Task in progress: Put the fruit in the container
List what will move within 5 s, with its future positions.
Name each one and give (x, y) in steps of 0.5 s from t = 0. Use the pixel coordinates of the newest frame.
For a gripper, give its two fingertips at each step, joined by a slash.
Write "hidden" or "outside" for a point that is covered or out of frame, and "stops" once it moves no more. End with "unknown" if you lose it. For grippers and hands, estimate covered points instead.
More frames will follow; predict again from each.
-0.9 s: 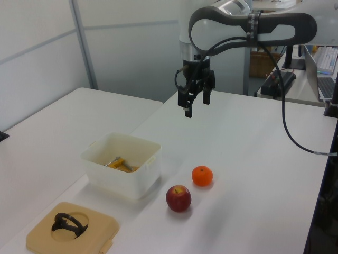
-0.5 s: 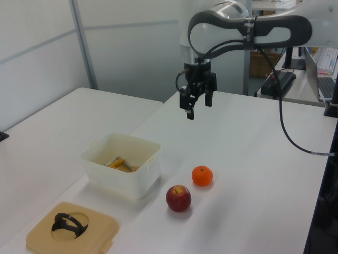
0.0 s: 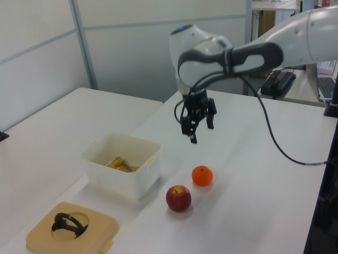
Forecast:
orange: (202, 176) (204, 175) (202, 170) (189, 152) (158, 133) (139, 152) (140, 165) (139, 163) stops
red apple: (178, 198) (178, 198) (178, 198) (178, 198) (178, 198) (178, 198) (178, 198) (178, 198) (177, 196) (172, 185) (160, 160)
gripper: (211, 129)/(195, 142) (212, 157)/(198, 171) (210, 168)/(198, 179) (194, 142)/(182, 153) (158, 124)/(148, 136) (139, 131)/(127, 143) (161, 139)/(145, 153) (177, 168)/(166, 185) (184, 185)/(174, 204) (184, 188)/(176, 205) (170, 148)/(160, 164)

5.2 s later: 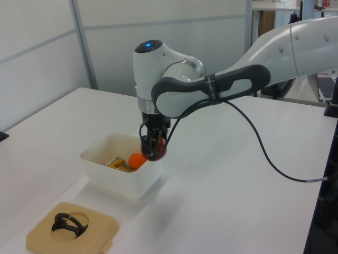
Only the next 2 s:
red apple: (154, 148) (130, 143) (131, 173) (126, 176) (126, 176)
gripper: (164, 143)/(154, 158) (140, 140)/(128, 154) (156, 142)/(141, 158) (189, 132)/(174, 148) (205, 114)/(189, 127)

